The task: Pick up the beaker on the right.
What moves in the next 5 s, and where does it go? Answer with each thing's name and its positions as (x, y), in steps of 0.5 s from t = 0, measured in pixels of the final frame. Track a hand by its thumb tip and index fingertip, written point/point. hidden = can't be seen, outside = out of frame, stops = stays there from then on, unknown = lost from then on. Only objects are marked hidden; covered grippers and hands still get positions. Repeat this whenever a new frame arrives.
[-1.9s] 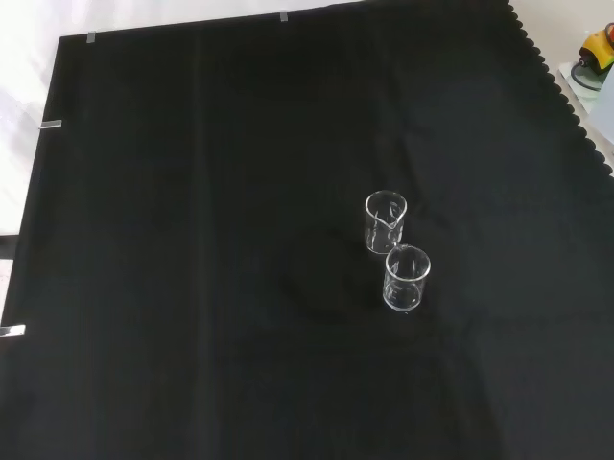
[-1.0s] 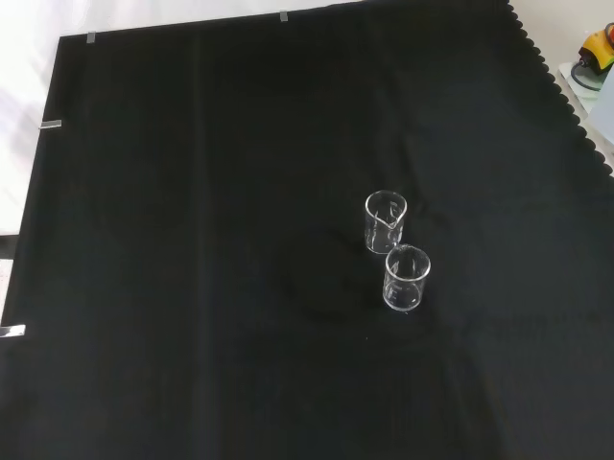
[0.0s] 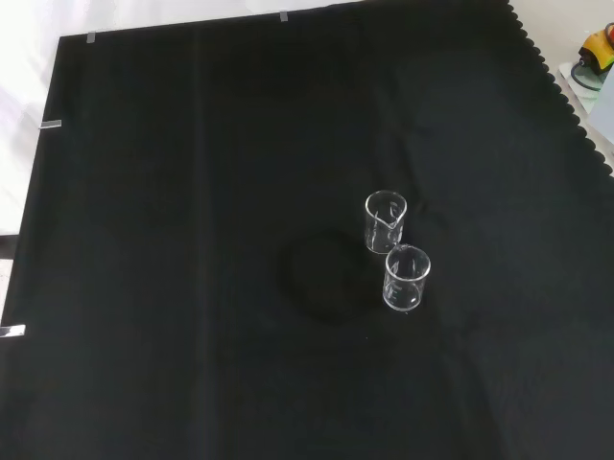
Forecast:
black and white robot hand: outside outside (411, 14)/(352, 9) (398, 38)/(339, 32) (395, 66)/(331, 57) (397, 90)/(326, 80) (405, 108)/(324, 96) (415, 126)/(329, 114) (414, 138)/(329, 130) (410, 149)/(328, 145) (411, 160)/(330, 158)

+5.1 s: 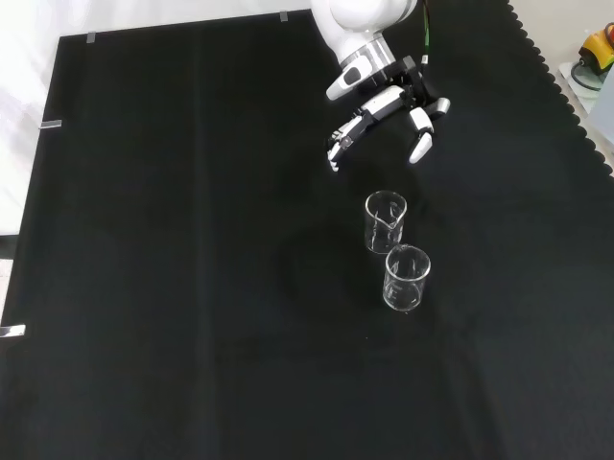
black and white robot hand: (412, 162)/(330, 160) (412, 171)/(332, 170) (413, 180)/(333, 180) (413, 186)/(336, 191) (411, 192)/(339, 200) (412, 196)/(340, 206) (417, 201)/(343, 210) (419, 205)/(343, 216) (420, 211)/(344, 225) (419, 217)/(345, 231) (418, 220)/(344, 234)

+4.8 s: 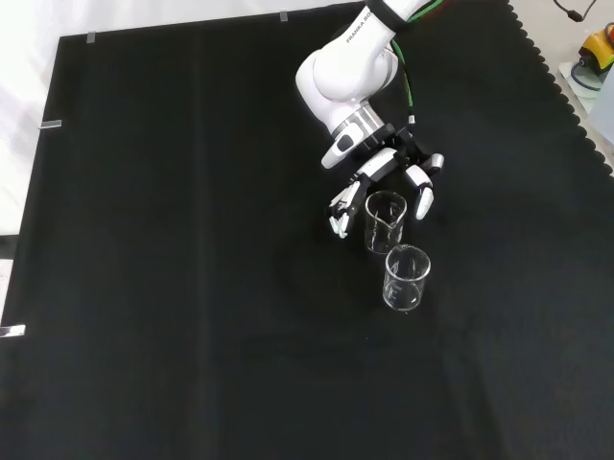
black and white robot hand: (418, 218)/(343, 233) (418, 221)/(344, 236) (419, 224)/(345, 238) (419, 226)/(346, 240) (418, 228)/(346, 243) (418, 228)/(347, 244) (419, 224)/(348, 239) (419, 223)/(349, 238) (419, 229)/(350, 244) (418, 232)/(356, 248) (417, 231)/(365, 243)

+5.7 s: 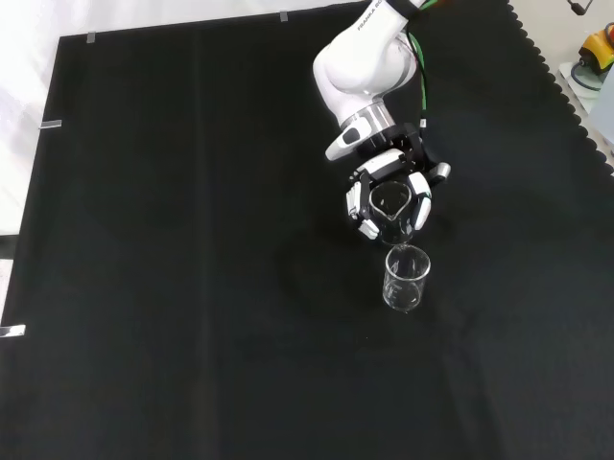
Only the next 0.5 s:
clear glass beaker: (391, 213) (392, 196)
black and white robot hand: (416, 229)/(378, 233) (417, 215)/(377, 214)

